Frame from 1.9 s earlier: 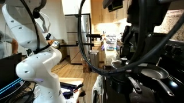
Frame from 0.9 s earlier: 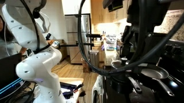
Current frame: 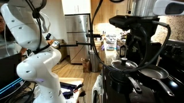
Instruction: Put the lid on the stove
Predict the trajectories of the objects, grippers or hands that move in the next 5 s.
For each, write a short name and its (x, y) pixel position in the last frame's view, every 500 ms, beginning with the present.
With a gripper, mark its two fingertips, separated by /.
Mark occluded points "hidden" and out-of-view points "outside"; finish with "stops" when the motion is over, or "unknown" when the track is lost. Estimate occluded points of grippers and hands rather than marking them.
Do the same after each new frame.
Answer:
gripper: (141, 68)/(130, 56) (132, 66)/(122, 57) (129, 62)/(119, 55) (129, 61)/(120, 55) (131, 59)/(122, 54) (131, 60)/(123, 56) (128, 57)/(121, 54) (127, 60)/(121, 56) (125, 63)/(120, 59) (125, 63)/(121, 60) (125, 63)/(122, 60)

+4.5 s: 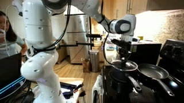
glass pot lid: (124, 65) (125, 65) (127, 63) (129, 62) (132, 60) (137, 59) (145, 60) (154, 66) (162, 76) (171, 86) hidden
gripper: (125, 63)/(121, 60) (125, 63)/(122, 60) (127, 61)/(124, 59) (129, 59)/(125, 57) (131, 57)/(128, 55) (136, 55)/(132, 53) (143, 55)/(139, 53) (151, 57)/(146, 55) (163, 66)/(159, 61) outside/(182, 76) outside

